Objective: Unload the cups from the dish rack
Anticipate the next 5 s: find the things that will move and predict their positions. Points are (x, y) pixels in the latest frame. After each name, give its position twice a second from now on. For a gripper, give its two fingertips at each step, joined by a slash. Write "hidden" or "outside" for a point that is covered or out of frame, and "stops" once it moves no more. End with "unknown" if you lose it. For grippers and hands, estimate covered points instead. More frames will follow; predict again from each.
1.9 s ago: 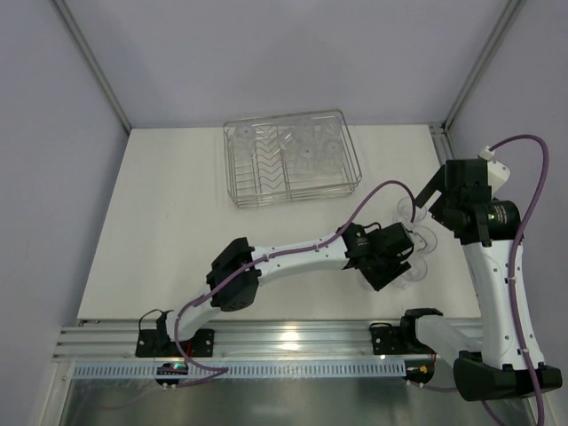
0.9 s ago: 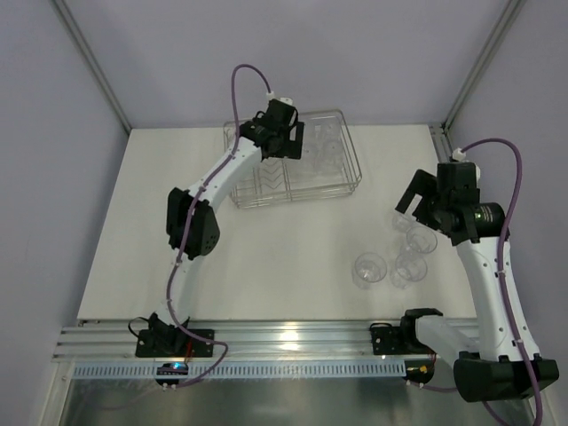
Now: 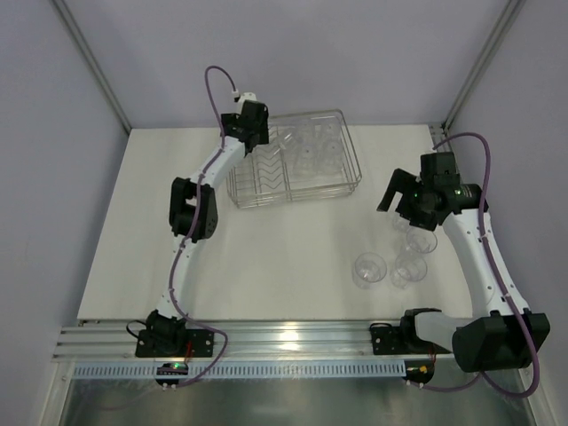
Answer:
clear plastic cup: (244, 140) (243, 138) (242, 136) (246, 130) (266, 156) (295, 195) (312, 209) (324, 215) (364, 226) (389, 241) (390, 241)
robot's left gripper: (231, 139)/(257, 137) (230, 136)/(255, 133) (233, 132)/(252, 130) (234, 130)/(255, 130) (258, 147)/(278, 142) (287, 193)/(295, 179) (314, 213)/(321, 199) (310, 217)/(320, 197) (271, 181)/(298, 170) (271, 161)/(300, 162) (278, 157)/(306, 160)
robot's right gripper: (380, 208)/(410, 222) (375, 209)/(404, 222) (375, 209)/(404, 221) (374, 210)/(404, 222) (347, 203)/(368, 213) (332, 204)/(340, 213) (319, 210)/(323, 215) (323, 208)/(324, 208) (356, 216)/(357, 216) (377, 239)/(379, 239) (374, 242)/(387, 243)

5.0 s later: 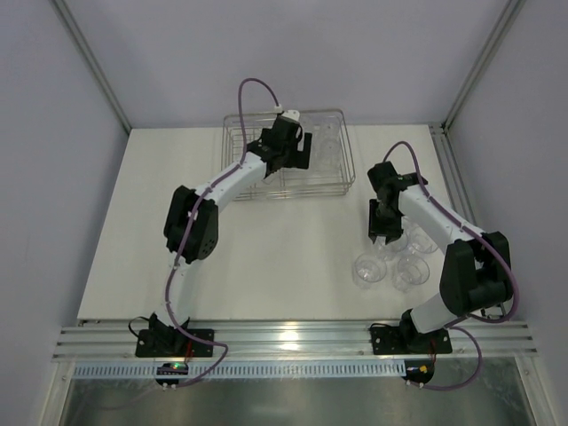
clear plastic cup: (390, 241) (390, 242) (390, 242) (390, 242) (390, 242) (390, 242) (390, 242) (390, 242) (400, 245) (407, 246) (407, 246)
clear plastic cup: (303, 157) (303, 157) (303, 157) (293, 148) (291, 176) (305, 212) (319, 217) (334, 223) (362, 237) (373, 243) (370, 242)
clear plastic cup: (421, 242) (421, 242) (421, 242) (421, 242) (421, 242) (421, 242) (421, 242) (421, 242) (430, 245) (438, 245) (438, 245)
robot's left gripper: (277, 158)/(305, 161) (292, 157)/(318, 163) (297, 155)/(315, 159) (287, 154)/(308, 157) (297, 157)/(313, 150) (315, 212)/(320, 195) (331, 217)/(333, 198) (310, 213)/(318, 192) (285, 161)/(311, 152) (268, 157)/(297, 160) (267, 139)/(294, 147)
robot's right gripper: (375, 242)/(386, 242) (365, 237)/(389, 240) (359, 222)/(382, 224) (355, 219)/(377, 222) (331, 210)/(348, 215) (321, 212)/(331, 217) (324, 215)/(325, 215) (332, 221)/(333, 221) (356, 235)/(357, 235) (363, 245)/(364, 245) (351, 246)/(372, 246)

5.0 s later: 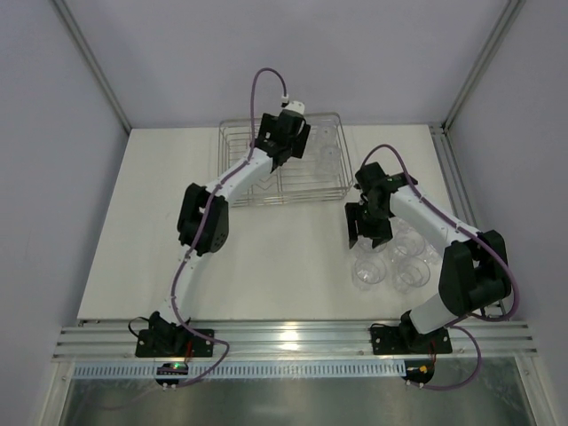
clear plastic cup: hidden hidden hidden hidden (284, 203) (303, 203) (320, 213) (332, 230) (346, 244) stops
robot's left gripper: (267, 139)/(294, 147) (272, 137)/(294, 150) (270, 136)/(287, 146) (261, 123)/(283, 128) (280, 191)/(295, 181) (314, 202)/(318, 185) (323, 207)/(325, 188) (275, 187)/(296, 170) (265, 159)/(294, 157) (273, 150)/(301, 154) (285, 140)/(311, 145)
robot's right gripper: (351, 246)/(372, 246) (347, 241)/(369, 241) (345, 235)/(365, 235) (334, 223)/(353, 224) (312, 211)/(324, 216) (309, 211)/(320, 216) (317, 212)/(318, 212) (327, 226)/(328, 226) (335, 250)/(337, 250) (327, 256)/(342, 251) (320, 221)/(342, 218)

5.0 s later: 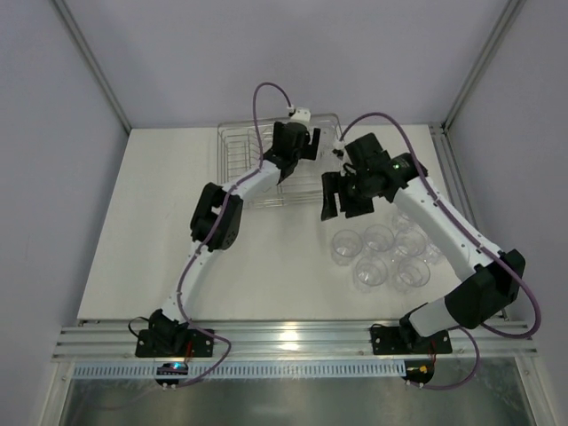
wire dish rack: (283, 162) (274, 152) stops
clear plastic cup: (298, 137) (291, 135) (287, 135) (271, 130) (291, 187) (302, 208) (319, 213) (307, 230) (316, 260) (331, 276) (335, 280)
robot's left gripper: (285, 142)/(311, 146) (281, 134)/(307, 134) (283, 133)/(299, 133) (267, 123)/(285, 119) (283, 196)/(291, 184) (302, 214)/(305, 201) (313, 223)/(315, 209) (274, 207)/(290, 189) (242, 188)/(272, 179) (244, 171)/(274, 167) (272, 147)/(300, 147)
robot's right gripper: (323, 218)/(345, 216) (333, 211)/(356, 212) (334, 213)/(355, 213) (329, 207)/(348, 208) (307, 206)/(319, 211) (307, 211)/(318, 216) (316, 215)/(317, 215) (312, 228)/(313, 228) (309, 268)/(310, 267) (325, 289)/(329, 287) (298, 251)/(325, 239)

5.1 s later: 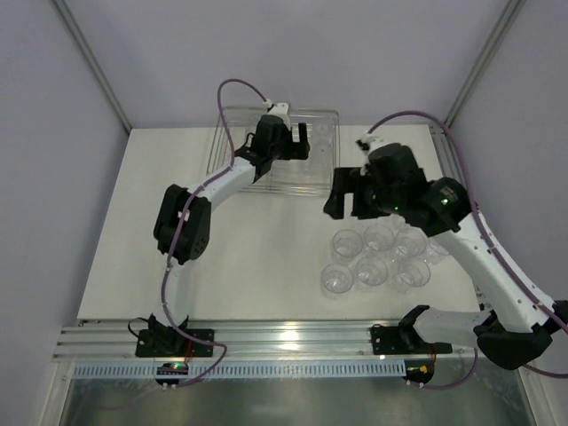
clear plastic cup: (320, 158) (320, 158) (319, 159) (313, 157) (288, 142) (298, 212) (311, 215) (319, 221) (313, 235) (318, 252) (319, 254)
robot's left gripper: (282, 147)/(309, 148) (304, 153)/(327, 158) (320, 149)/(337, 155) (306, 149)/(323, 153) (277, 126)/(291, 118) (296, 203)/(300, 188) (316, 208)/(318, 194) (315, 215)/(321, 197) (257, 192)/(282, 180) (234, 183)/(264, 175) (235, 163)/(264, 156)
robot's right gripper: (325, 209)/(356, 207) (355, 197)/(386, 204) (361, 200)/(391, 207) (357, 203)/(386, 210) (333, 197)/(354, 206) (316, 204)/(327, 214) (315, 212)/(319, 216) (318, 217)/(319, 217) (302, 237)/(303, 237) (308, 261)/(309, 260) (300, 263)/(316, 253)

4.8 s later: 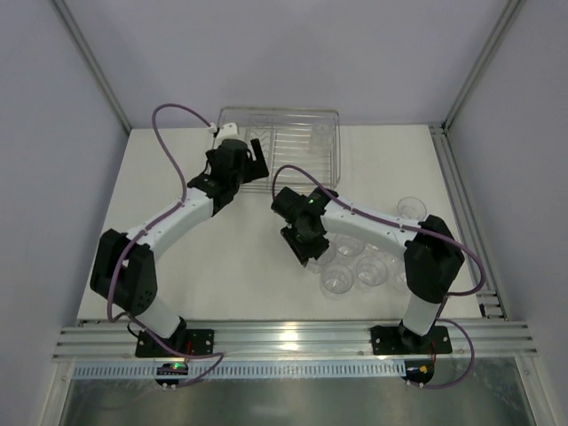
clear plastic cup: (321, 136) (321, 136) (321, 136) (321, 137) (317, 140) (305, 145) (293, 144) (282, 198) (279, 215) (286, 221) (294, 220)
robot's left gripper: (233, 170)/(263, 163) (276, 135)/(301, 132) (301, 142)/(323, 142) (313, 139)/(336, 146) (315, 131)/(332, 136) (297, 134)/(316, 136) (277, 131)/(289, 123) (271, 200)/(275, 187) (276, 217)/(280, 204) (279, 212)/(284, 198) (240, 220)/(261, 204)
robot's right gripper: (305, 264)/(315, 258) (321, 202)/(354, 197) (359, 190)/(393, 194) (357, 194)/(390, 199) (354, 196)/(385, 200) (350, 194)/(380, 199) (323, 195)/(342, 203) (292, 215)/(307, 220) (282, 217)/(294, 222) (288, 216)/(288, 216) (292, 218)/(293, 218)

